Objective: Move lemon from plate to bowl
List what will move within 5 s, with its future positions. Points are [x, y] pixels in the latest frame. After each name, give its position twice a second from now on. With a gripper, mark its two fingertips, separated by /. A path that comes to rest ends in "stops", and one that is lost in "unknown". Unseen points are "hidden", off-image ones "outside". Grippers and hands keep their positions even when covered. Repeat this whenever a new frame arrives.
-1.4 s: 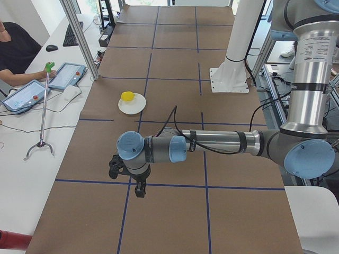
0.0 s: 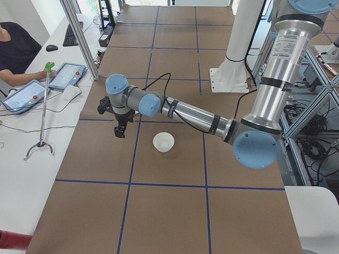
yellow lemon: hidden hidden hidden [128, 96] [128, 96] [128, 96] [128, 96] [127, 95] [125, 93] [133, 100] [142, 109]
black robot gripper: [120, 138]/[123, 131] [126, 122]/[128, 117] [132, 107]/[132, 102] [136, 97]/[135, 92] [134, 99]/[133, 94] [132, 100]/[130, 96] [130, 101]/[129, 97] [130, 101]/[129, 96] [128, 98]/[127, 94] [137, 106]/[136, 101] [147, 116]/[146, 110]

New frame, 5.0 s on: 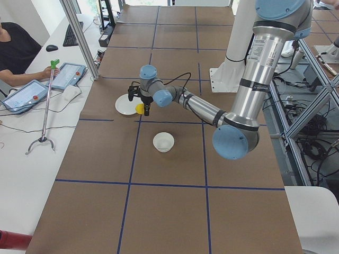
yellow lemon: [142, 109] [149, 121] [156, 133] [162, 142] [162, 143] [162, 143] [163, 143] hidden hidden hidden hidden
black robot gripper: [147, 116]/[147, 111] [153, 127]/[154, 122] [160, 138]/[160, 133] [163, 147]/[164, 141] [157, 150]/[159, 144] [151, 153]/[154, 146] [141, 163]/[145, 155] [143, 177]/[146, 169] [149, 191]/[151, 182] stops

